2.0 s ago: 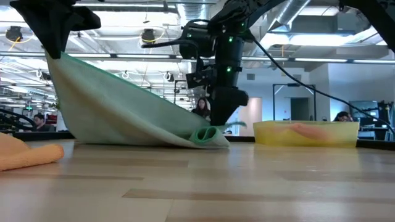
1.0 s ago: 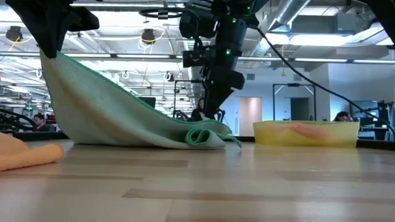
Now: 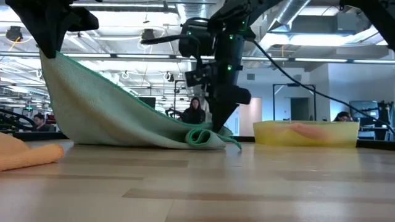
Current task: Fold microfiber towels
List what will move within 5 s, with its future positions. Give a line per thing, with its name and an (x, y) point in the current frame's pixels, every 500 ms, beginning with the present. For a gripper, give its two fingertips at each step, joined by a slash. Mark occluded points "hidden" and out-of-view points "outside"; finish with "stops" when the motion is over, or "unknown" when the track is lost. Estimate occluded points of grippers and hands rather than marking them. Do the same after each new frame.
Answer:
green microfiber towel: (120, 117) (125, 115) (150, 94) (169, 80) (180, 77) (179, 96) (171, 112) (164, 123) (165, 122) (167, 125) (172, 126)
robot's left gripper: (50, 58)/(50, 58) (53, 59)/(53, 59) (110, 29)/(110, 29) (129, 9)/(129, 9) (130, 8)/(130, 8) (114, 42)/(114, 42) (79, 68)/(79, 68) (56, 92)/(56, 92) (93, 91)/(93, 91) (102, 96)/(102, 96) (108, 97)/(109, 98)
robot's right gripper: (216, 131)/(212, 127) (216, 118)/(216, 118) (228, 64)/(228, 64) (241, 42)/(241, 42) (243, 36)/(243, 36) (253, 58)/(253, 58) (261, 92)/(261, 91) (256, 118)/(256, 118) (242, 109)/(242, 109) (237, 113)/(237, 113) (239, 117)/(240, 115)

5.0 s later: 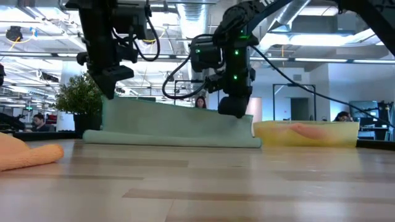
green microfiber towel: (172, 126) (172, 133) (173, 138) (173, 138) (173, 138) (173, 137) (174, 137) (186, 134) (198, 131) (215, 126) (221, 128)
robot's left gripper: (108, 97)/(109, 98) (104, 97)/(110, 101) (90, 119)/(85, 123) (99, 126)/(93, 131) (104, 131)/(100, 136) (96, 140)/(91, 145) (105, 123)/(105, 123) (144, 112)/(144, 112) (189, 106)/(189, 106) (225, 92)/(225, 92) (235, 102)/(235, 102)
robot's right gripper: (239, 117)/(240, 115) (240, 120)/(243, 113) (241, 125)/(243, 117) (239, 125)/(239, 116) (241, 125)/(241, 116) (242, 124)/(241, 115) (250, 123)/(248, 114) (250, 97)/(251, 88) (256, 71)/(258, 68) (268, 58)/(271, 57) (273, 54)/(276, 54)

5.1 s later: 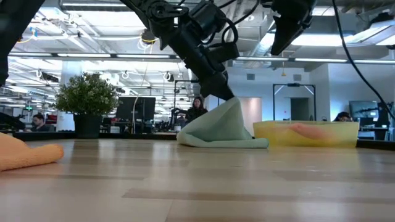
green microfiber towel: (221, 129) (220, 134) (220, 138) (220, 140) (219, 139) (218, 137) (217, 135) (234, 129) (263, 120) (284, 115) (290, 118)
robot's left gripper: (235, 102)/(235, 102) (236, 100)/(237, 103) (226, 88)/(227, 91) (189, 79)/(187, 78) (181, 75)/(180, 75) (179, 76)/(178, 76) (178, 76)/(177, 76) (175, 78)/(174, 78) stops
robot's right gripper: (273, 54)/(276, 54) (273, 54)/(276, 54) (273, 57)/(274, 56) (266, 112)/(258, 108) (262, 147)/(255, 141) (263, 152)/(258, 147) (248, 135)/(247, 134) (265, 111)/(265, 111) (292, 95)/(292, 95) (313, 95)/(313, 95) (310, 102)/(311, 99)

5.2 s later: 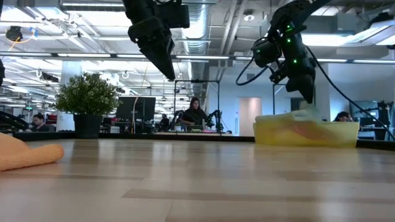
orange microfiber towel: (19, 153) (19, 153) (19, 153) (19, 153) (35, 145) (52, 137) (59, 137) (66, 137) (71, 138) stops
robot's left gripper: (173, 79)/(171, 79) (140, 87)/(139, 87) (26, 89)/(21, 88) outside outside (117, 140)/(114, 145) (143, 126)/(143, 129) (61, 96)/(64, 94) outside outside outside
robot's right gripper: (310, 102)/(311, 98) (307, 98)/(308, 92) (271, 70)/(273, 70) (250, 35)/(246, 43) (237, 24)/(234, 34) (235, 24)/(232, 34) (235, 23)/(232, 33) (232, 20)/(229, 31) (230, 18)/(228, 29) (226, 14)/(225, 26) (226, 14)/(225, 25)

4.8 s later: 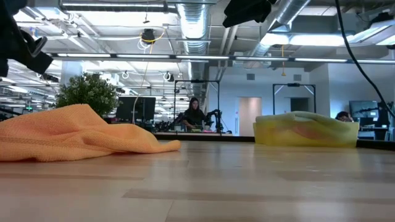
robot's left gripper: outside outside outside outside outside outside outside outside (8, 81)/(8, 81) (26, 64)/(26, 64) (26, 63)/(26, 63)
robot's right gripper: (226, 14)/(225, 25) (226, 14)/(225, 25) (226, 14)/(225, 26) (226, 14)/(225, 26) (226, 14)/(225, 26) (226, 14)/(225, 25) (226, 14)/(225, 25) (212, 42)/(206, 48) (124, 33)/(120, 34) (49, 102)/(55, 90) (35, 132)/(42, 115)

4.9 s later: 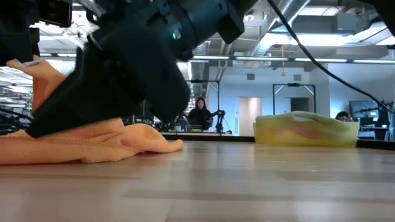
orange microfiber towel: (75, 131) (75, 131) (77, 132) (103, 98) (130, 85) (157, 88) (165, 107) (162, 121) (167, 126) (173, 130) (179, 134)
robot's left gripper: (26, 63)/(26, 63) (26, 62)/(26, 62) (21, 62)/(21, 61) outside outside (109, 16)/(109, 16) (98, 43)/(98, 43) (29, 77)/(29, 77) (66, 105)/(66, 105) (82, 108)/(82, 108) (86, 108)/(91, 108)
robot's right gripper: (30, 128)/(37, 111) (27, 171)/(33, 148) (41, 160)/(41, 159) (128, 57)/(128, 57) (208, 13)/(208, 13) (218, 28)/(218, 28) (232, 59)/(232, 59) (259, 78)/(259, 78) (248, 98)/(248, 98) (242, 107)/(242, 107) (239, 106)/(239, 106)

